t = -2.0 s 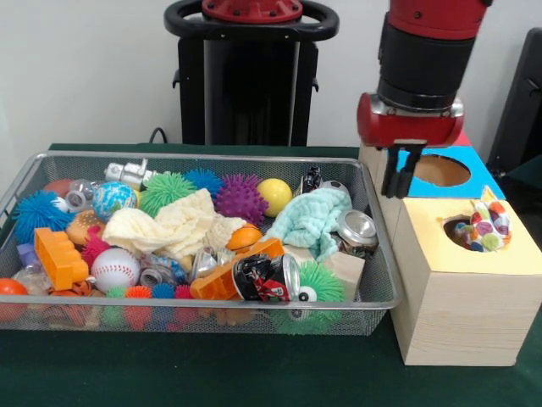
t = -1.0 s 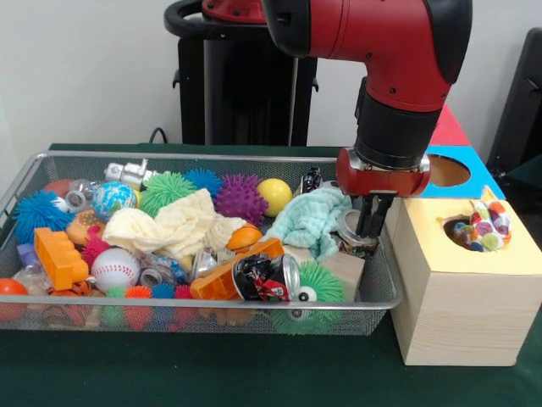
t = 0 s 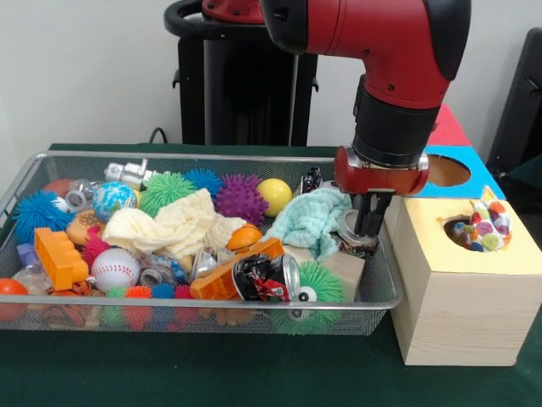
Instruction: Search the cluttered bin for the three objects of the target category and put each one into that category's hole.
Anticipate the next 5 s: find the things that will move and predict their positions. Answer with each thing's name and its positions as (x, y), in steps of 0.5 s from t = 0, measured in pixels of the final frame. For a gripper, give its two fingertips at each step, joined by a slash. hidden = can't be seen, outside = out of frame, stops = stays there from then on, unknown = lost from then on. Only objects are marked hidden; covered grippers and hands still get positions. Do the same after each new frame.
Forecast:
gripper: (361, 235)/(361, 235) (360, 222)/(360, 222) (351, 206)/(351, 206) (360, 188)/(360, 188) (396, 172)/(396, 172) (433, 159)/(433, 159) (459, 167)/(459, 167) (488, 185)/(488, 185) (491, 195)/(491, 195) (473, 216)/(473, 216) (467, 228)/(467, 228)

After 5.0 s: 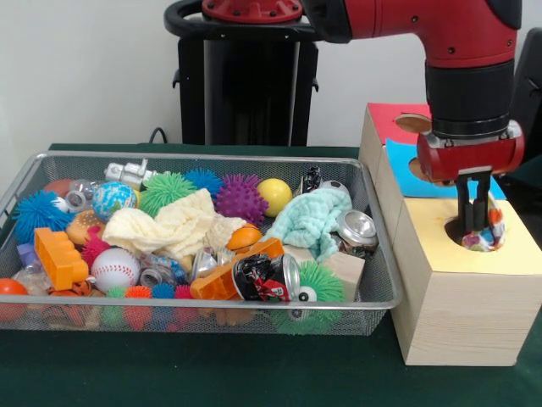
gripper: (467, 228)/(467, 228) (464, 231)/(464, 231) (461, 240)/(461, 240) (463, 261)/(463, 261) (461, 261)/(461, 261) (460, 243)/(460, 243) (468, 213)/(468, 213) (465, 215)/(465, 215) (455, 228)/(455, 228) (461, 238)/(461, 238) (462, 239)/(462, 239)

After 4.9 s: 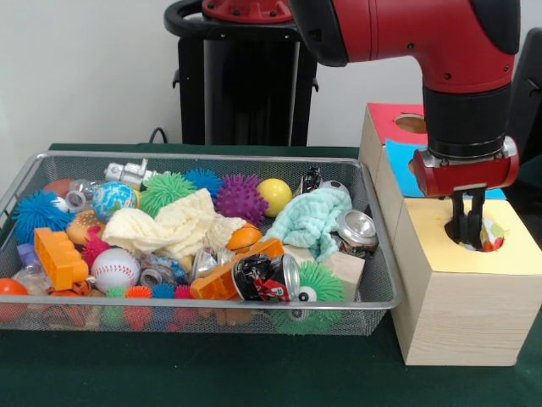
gripper: (462, 239)/(462, 239) (473, 227)/(473, 227) (494, 203)/(494, 203) (507, 201)/(507, 201) (499, 201)/(499, 201) (482, 204)/(482, 204) (462, 225)/(462, 225) (451, 241)/(451, 241) (450, 240)/(450, 240) (472, 212)/(472, 212) (469, 216)/(469, 216)

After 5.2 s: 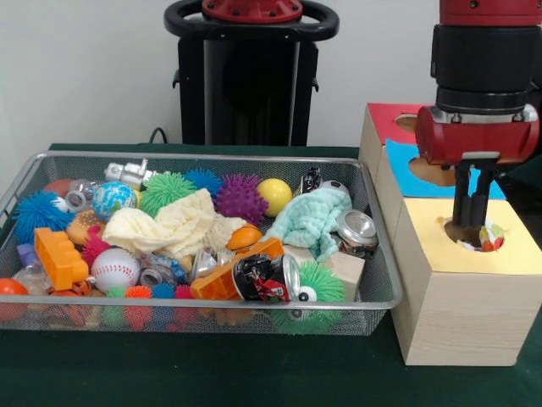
gripper: (462, 226)/(462, 226) (456, 238)/(456, 238) (455, 235)/(455, 235) (471, 222)/(471, 222) (501, 213)/(501, 213) (512, 209)/(512, 209) (503, 208)/(503, 208) (493, 217)/(493, 217) (494, 242)/(494, 242) stops

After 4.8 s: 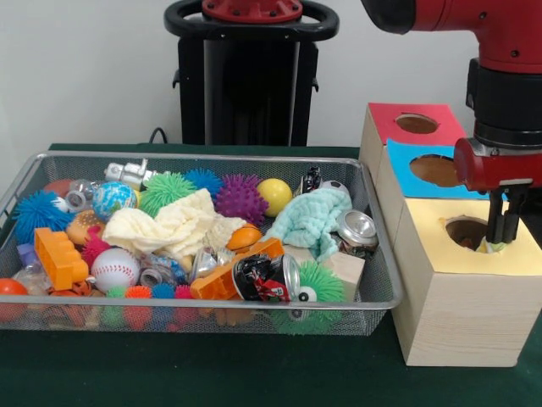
polka-dot cloth: (488, 246) (487, 246) hidden (476, 246) stops
gripper: (494, 242)/(494, 242) (493, 243)/(493, 243) (480, 248)/(480, 248) (452, 248)/(452, 248) (450, 256)/(450, 256) (453, 255)/(453, 255) (458, 251)/(458, 251) (467, 220)/(467, 220) (456, 173)/(456, 173) (337, 131)/(337, 131) unknown

